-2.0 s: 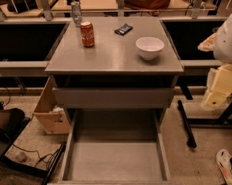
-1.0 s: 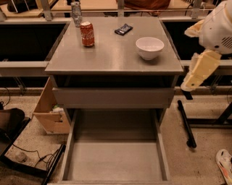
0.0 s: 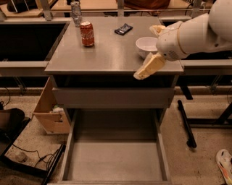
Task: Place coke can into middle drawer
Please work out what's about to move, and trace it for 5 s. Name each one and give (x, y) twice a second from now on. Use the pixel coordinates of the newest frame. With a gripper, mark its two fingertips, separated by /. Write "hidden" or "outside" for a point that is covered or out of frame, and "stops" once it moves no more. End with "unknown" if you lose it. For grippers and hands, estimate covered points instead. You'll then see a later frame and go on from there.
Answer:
robot gripper: (136, 76)/(151, 28) (134, 72)/(151, 23) (132, 67)/(148, 19) (119, 60)/(136, 18) (102, 57)/(121, 23) (95, 48)/(122, 20) (94, 45)/(123, 19) (89, 43)/(118, 20) (86, 39)/(115, 22) (82, 37)/(109, 23) (78, 37)/(104, 25)

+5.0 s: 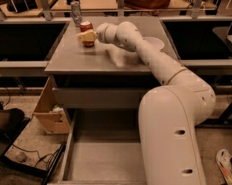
red coke can: (87, 34) (88, 34) (89, 33) (90, 31) (90, 29) (94, 22) (96, 18) (101, 28) (106, 37) (118, 53) (117, 60)
robot gripper: (78, 37)/(104, 25) (79, 34)/(97, 26) (82, 33)/(93, 28) (82, 30)/(94, 26) (83, 28)/(95, 24) (85, 21)/(98, 17) (86, 17)/(100, 13) (91, 27)/(105, 20) (96, 38)/(110, 27) (111, 53)/(124, 44) (110, 61)/(123, 51)

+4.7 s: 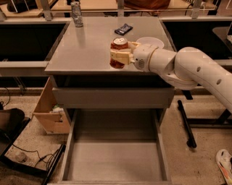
red coke can: (119, 53) (117, 63) (113, 79) (108, 98) (103, 116) (101, 123) (99, 129) (98, 134) (98, 138) (97, 142) (96, 145)
robot gripper: (111, 53)/(124, 44) (109, 64)/(122, 54) (105, 81)/(117, 69) (101, 101)/(110, 87) (96, 121)/(103, 105) (95, 128)/(101, 113) (94, 134)/(99, 120) (94, 140)/(99, 125) (94, 143)/(98, 129) (93, 147)/(97, 133) (93, 150)/(97, 136)

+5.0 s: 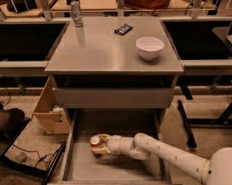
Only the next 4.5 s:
robot gripper: (93, 150)/(97, 136) (93, 150)/(97, 136) (93, 156)/(100, 132) (93, 161)/(101, 128) (92, 160)/(98, 126) (90, 160)/(94, 125) (91, 159)/(93, 121) (95, 156)/(96, 113) (105, 143)/(103, 99) (110, 139)/(106, 93)

